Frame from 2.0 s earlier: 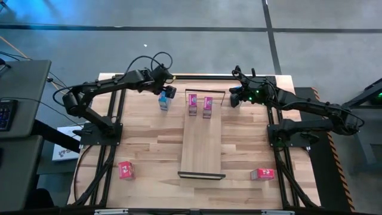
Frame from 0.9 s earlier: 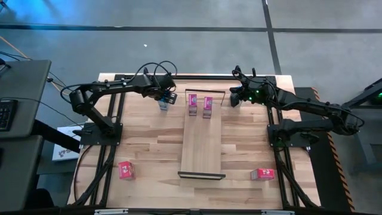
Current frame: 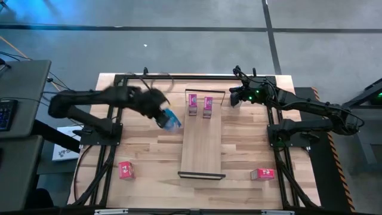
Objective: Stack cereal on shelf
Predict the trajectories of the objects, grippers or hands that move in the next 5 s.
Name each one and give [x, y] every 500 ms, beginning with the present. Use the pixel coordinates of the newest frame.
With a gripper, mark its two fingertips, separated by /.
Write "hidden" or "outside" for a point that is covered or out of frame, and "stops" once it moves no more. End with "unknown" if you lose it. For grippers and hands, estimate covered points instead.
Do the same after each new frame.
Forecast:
blue cereal box: [171, 121] [191, 127] stops
robot's left gripper: [166, 116]/[168, 118] [186, 124]/[189, 125] [186, 122]/[191, 125] [187, 119]/[194, 123] [177, 107]/[183, 112] [178, 120]/[178, 120] [183, 123]/[183, 123] [184, 128]/[184, 128] [186, 130]/[186, 130] [185, 133]/[185, 133] [175, 116]/[175, 116]

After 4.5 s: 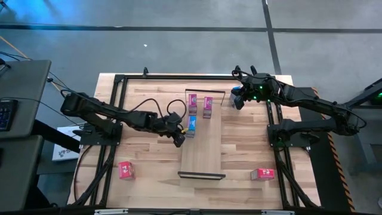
blue cereal box: [237, 98] [237, 98] [237, 98] [237, 98] [237, 98] [237, 98] [245, 95] [249, 112] [233, 124] [215, 127] [209, 127]
robot's left gripper: [185, 133]/[185, 133] [175, 116]/[175, 116] [163, 94]/[163, 94] [161, 90]/[161, 90] [161, 88]/[161, 88] stops
robot's right gripper: [232, 92]/[232, 92] [234, 87]/[234, 86] [231, 86]/[241, 82] [232, 91]/[242, 89] [233, 95]/[243, 92] [234, 96]/[242, 93] [242, 95]/[247, 92] [251, 108]/[254, 106] [228, 124]/[230, 122] [215, 127]/[216, 123] [213, 129]/[214, 126]

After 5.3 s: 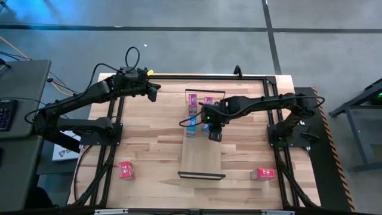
robot's right gripper: [211, 129]/[212, 124] [213, 131]/[214, 122] [224, 130]/[225, 120] [221, 119]/[221, 118] [214, 119]/[214, 119] [214, 124]/[214, 124] [215, 129]/[215, 129] [213, 133]/[213, 133] [219, 134]/[219, 134] [216, 128]/[216, 128] [212, 132]/[212, 132]

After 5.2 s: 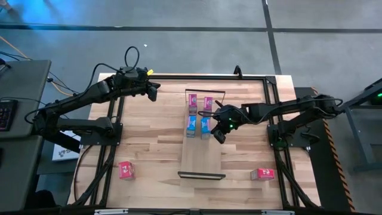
red cereal box: [263, 174] [263, 174] [263, 174] [263, 174] [263, 174] hidden hidden hidden [251, 167] [233, 153] hidden
robot's left gripper: [160, 85]/[160, 85] [160, 85]/[160, 85] [168, 89]/[168, 89] stops
robot's right gripper: [211, 133]/[211, 133] [219, 135]/[219, 135] [241, 140]/[242, 138] [257, 163]/[257, 153] [263, 176]/[263, 164] [261, 179]/[262, 166] [262, 180]/[262, 167] [261, 177]/[261, 169] [259, 170]/[259, 165] [234, 151]/[234, 146] [218, 155]/[218, 150]

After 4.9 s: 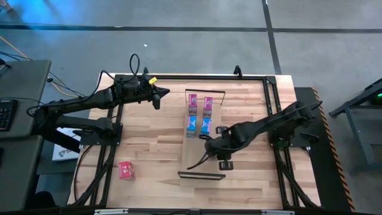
robot's right gripper: [219, 154]/[219, 149] [215, 159]/[214, 153] [212, 159]/[211, 149] [220, 154]/[220, 144] [228, 157]/[229, 154] [224, 165]/[224, 165] [220, 163]/[220, 163] [216, 155]/[216, 155] [219, 154]/[219, 154] [216, 153]/[216, 153] [215, 146]/[215, 146]

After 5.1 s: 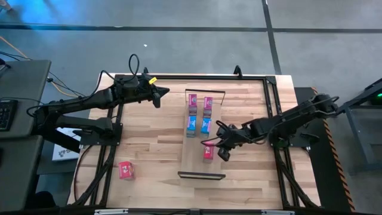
robot's left gripper: [169, 89]/[169, 89] [168, 89]/[169, 90] [163, 103]/[164, 108] [141, 150]/[144, 152] [120, 152]/[127, 153] [117, 167]/[125, 168] [119, 166]/[126, 167] [116, 165]/[127, 167] [115, 169]/[127, 170] [117, 169]/[130, 170] [118, 171]/[130, 171]
robot's right gripper: [216, 146]/[216, 146] [238, 131]/[238, 131] [242, 115]/[242, 115] [245, 115]/[245, 115] [250, 114]/[250, 113] stops

